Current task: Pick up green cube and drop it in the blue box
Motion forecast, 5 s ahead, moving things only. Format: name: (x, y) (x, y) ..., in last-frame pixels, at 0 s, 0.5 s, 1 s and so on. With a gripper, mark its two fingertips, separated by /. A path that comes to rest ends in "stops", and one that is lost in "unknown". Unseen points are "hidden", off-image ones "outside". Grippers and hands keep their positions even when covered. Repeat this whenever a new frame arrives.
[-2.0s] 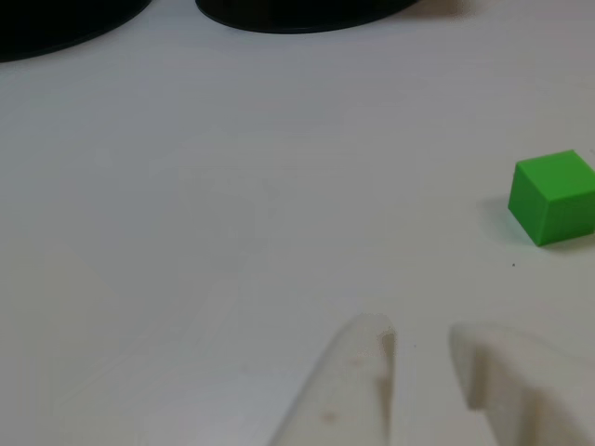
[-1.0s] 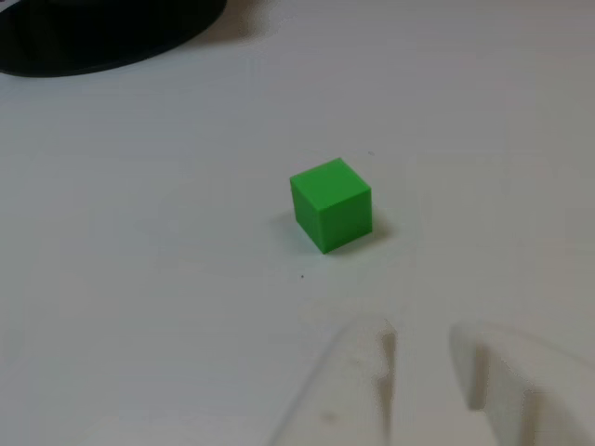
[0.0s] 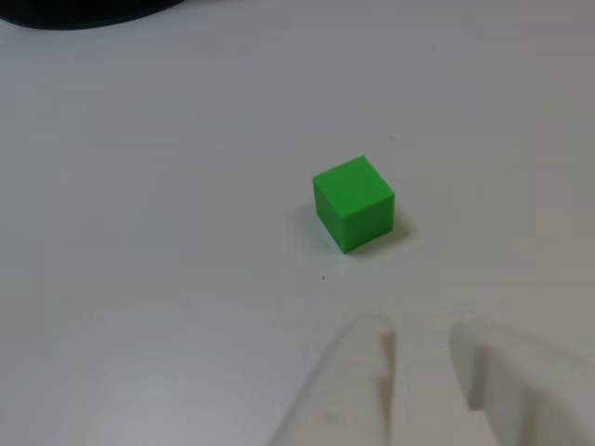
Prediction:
green cube: (354, 203) (356, 273) (351, 248) (339, 171) (341, 256) (326, 269) (316, 259) (392, 235) (421, 259) (411, 271) (443, 272)

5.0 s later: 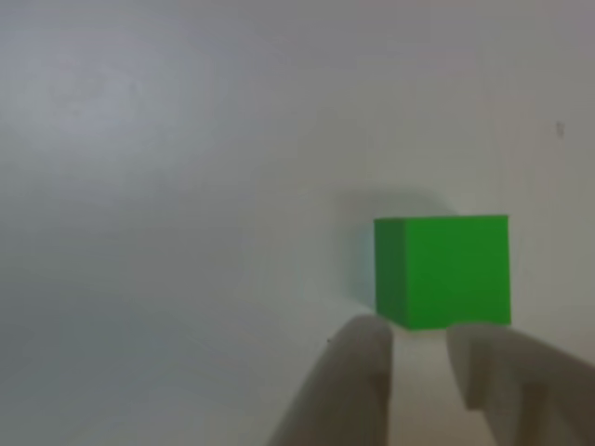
green cube: (443, 272) (442, 306) (442, 334) (442, 334) (442, 334) (471, 320) (452, 298) (487, 283) (505, 285) (523, 293) (564, 309)
white robot gripper: (376, 319)/(457, 328) (376, 319)/(498, 323) (377, 319)/(536, 320) (377, 319)/(563, 324) (377, 319)/(590, 329) (377, 319)/(593, 330) stops

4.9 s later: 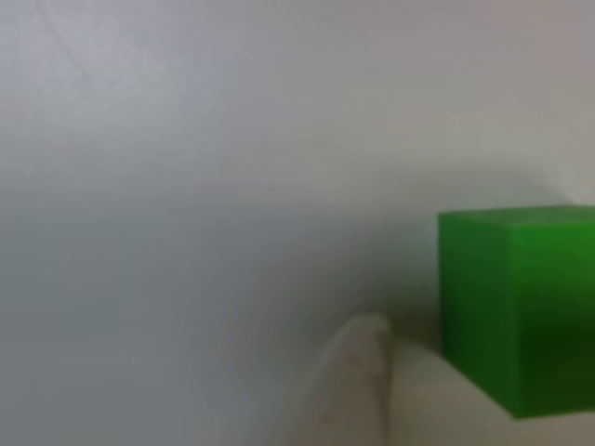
green cube: (564, 309) (563, 309) (585, 313) (538, 405) (527, 430) (545, 394) (548, 392) (531, 393) (514, 394) (507, 394) (507, 394)
white robot gripper: (377, 319)/(593, 330) (377, 319)/(593, 330) (377, 319)/(593, 330) (377, 320)/(593, 330) (377, 320)/(593, 330) (377, 320)/(593, 330) (377, 319)/(593, 330) (376, 319)/(583, 325) (375, 319)/(572, 320) (375, 319)/(567, 318) (375, 319)/(567, 318)

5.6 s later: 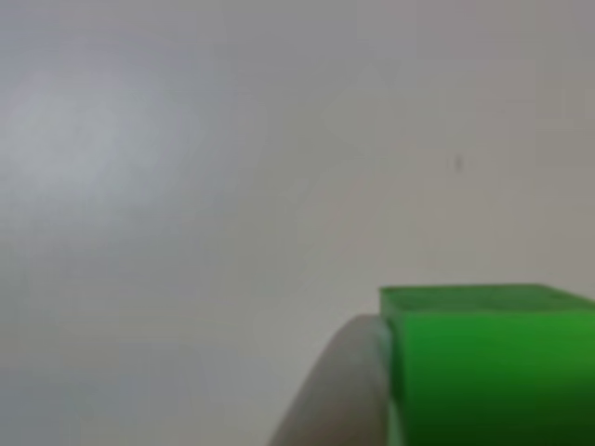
green cube: (508, 394) (508, 394) (508, 394) (508, 394) (508, 394) (508, 394) (508, 394) (508, 394) (434, 365) (325, 301) (320, 341)
white robot gripper: (375, 319)/(567, 318) (375, 319)/(567, 318) (375, 319)/(567, 318) (375, 319)/(567, 318) (375, 319)/(567, 318) (375, 319)/(567, 318) (375, 319)/(567, 318) (375, 319)/(567, 318) (376, 319)/(581, 317) (377, 319)/(593, 320) (377, 319)/(593, 321)

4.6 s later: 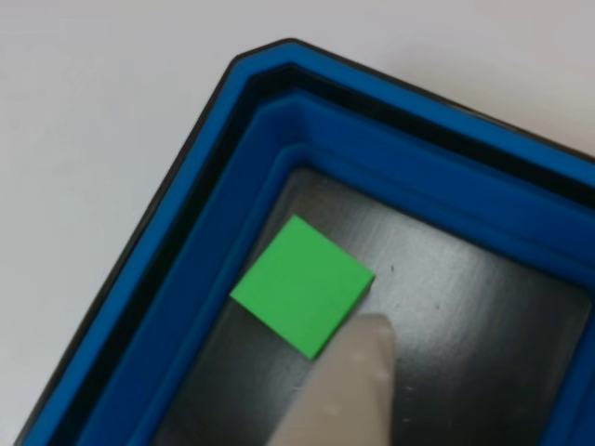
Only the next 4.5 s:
green cube: (303, 287) (319, 307) (337, 138) (423, 9) (441, 87) (459, 171) hidden hidden hidden hidden
white robot gripper: (377, 319)/(593, 321) (377, 319)/(593, 321) (377, 319)/(593, 321) (377, 319)/(593, 320) (377, 319)/(593, 319) (377, 319)/(593, 319) (377, 319)/(593, 319) (377, 319)/(578, 320) (377, 319)/(535, 322) (377, 319)/(493, 325)

